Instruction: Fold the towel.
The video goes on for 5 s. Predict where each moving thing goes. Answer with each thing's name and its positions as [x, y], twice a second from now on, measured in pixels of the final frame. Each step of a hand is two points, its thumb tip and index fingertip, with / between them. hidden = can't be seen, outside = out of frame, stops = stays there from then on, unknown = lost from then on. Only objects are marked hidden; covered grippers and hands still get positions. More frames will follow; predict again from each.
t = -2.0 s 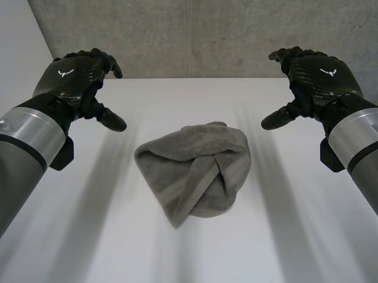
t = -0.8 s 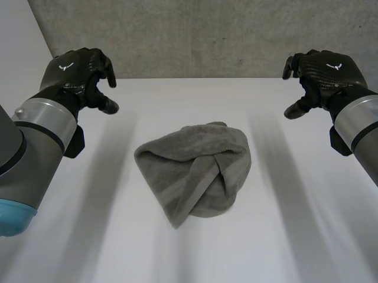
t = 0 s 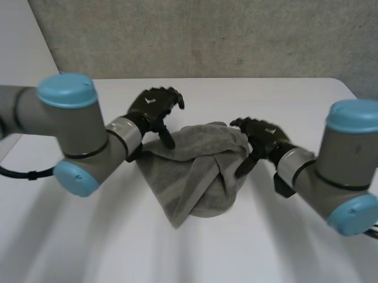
gray towel: [195, 168] [197, 167] [185, 100] [179, 147] [179, 171] [181, 175] [182, 176] [180, 179] [177, 181] [177, 183] [176, 184]
left robot hand: [172, 147]/[182, 107] [161, 145]/[169, 133] [143, 101]/[153, 91] [148, 171]/[165, 136] [132, 177]/[148, 141] [128, 168]/[146, 136] [138, 164]/[153, 144] [133, 165]/[145, 152] [124, 170]/[136, 158] [120, 176]/[132, 164] [116, 181]/[128, 169]
right robot hand: [237, 175]/[231, 124] [233, 159]/[226, 140] [233, 116]/[221, 97] [268, 145]/[238, 103] [225, 181]/[195, 135] [207, 180]/[193, 167] [225, 195]/[201, 167] [218, 198]/[190, 164] [205, 199]/[179, 172] [202, 207]/[178, 185] [198, 209]/[177, 192]

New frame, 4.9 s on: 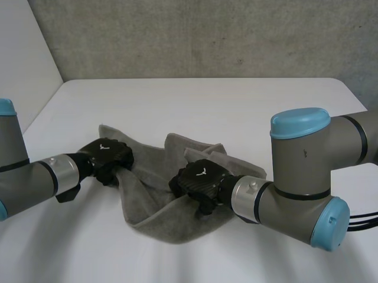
gray towel: [176, 185] [175, 181] [178, 179] [170, 96] [167, 106] [170, 151] [171, 156] [171, 160] [171, 160] [172, 158] [175, 146]
left robot hand: [116, 181]/[128, 169] [115, 181]/[127, 169] [115, 184]/[128, 171] outside [115, 175]/[126, 163] [110, 182]/[123, 169] [105, 185]/[117, 173] [102, 183]/[112, 171] [98, 182]/[109, 170] [96, 174]/[105, 162] [99, 157]/[107, 145]
right robot hand: [199, 213]/[177, 195] [194, 194]/[178, 181] [217, 179]/[204, 167] outside [236, 163]/[224, 152] [240, 172]/[228, 160] [244, 174]/[222, 153] [241, 170]/[210, 146] [234, 179]/[214, 168] [262, 164]/[246, 155] [266, 155]/[251, 143]

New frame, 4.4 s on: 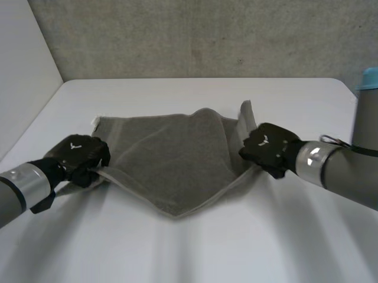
gray towel: [172, 160] [175, 148] [177, 137] [180, 126] [174, 147] [172, 154] [174, 154] [175, 154] [180, 152] [191, 148] [204, 144]
left robot hand: [95, 177]/[105, 165] [98, 160]/[107, 149] [101, 143]/[109, 132] [105, 126]/[111, 116] [93, 153]/[101, 143] [88, 162]/[96, 151] [88, 161]/[96, 151] [91, 173]/[97, 160] [96, 187]/[100, 172] [97, 160]/[101, 149] [97, 110]/[102, 100]
right robot hand: [261, 166]/[245, 157] [265, 157]/[250, 145] [269, 148]/[256, 134] [272, 139]/[262, 123] [266, 162]/[257, 149] [268, 181]/[260, 169] [263, 182]/[257, 170] [265, 175]/[260, 162] [283, 153]/[277, 141] [301, 129]/[295, 117] [307, 106]/[299, 93]

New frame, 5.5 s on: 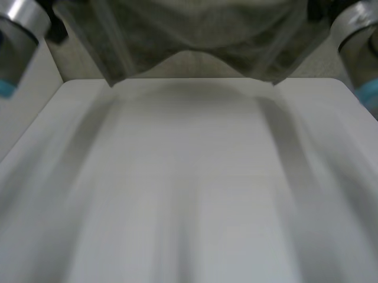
gray towel: [190, 31] [193, 130] [192, 143] [190, 156] [188, 159] [188, 159] [201, 160] [201, 164] [198, 169] [194, 169] [191, 169]
left robot hand: outside [94, 126]/[100, 117] [99, 131]/[105, 121] [100, 134]/[107, 122] [94, 145]/[105, 116] [102, 168]/[116, 132] [106, 173]/[120, 138] [104, 175]/[118, 139] [103, 177]/[117, 140] [105, 173]/[119, 135] [107, 169]/[121, 131]
right robot hand: [316, 18]/[311, 3] [295, 129]/[289, 116] [288, 132]/[278, 117] [283, 136]/[270, 120] [293, 154]/[271, 112] [306, 180]/[286, 148] [324, 170]/[313, 154] [267, 171]/[247, 141] [207, 174]/[178, 129] [207, 166]/[182, 132] [208, 158]/[187, 134]

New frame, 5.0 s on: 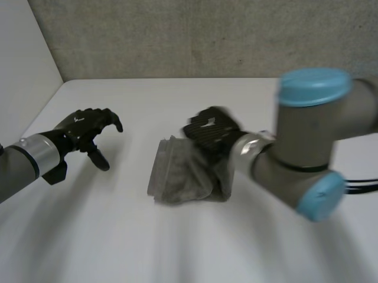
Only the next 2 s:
left robot hand: [107, 169]/[121, 131] [132, 149]/[145, 109] [166, 178]/[173, 144] [155, 120]/[155, 75] [120, 107]/[118, 62]
right robot hand: [208, 158]/[187, 134] [191, 185]/[160, 137] [207, 188]/[192, 142] [247, 123]/[245, 61] [287, 100]/[290, 34]

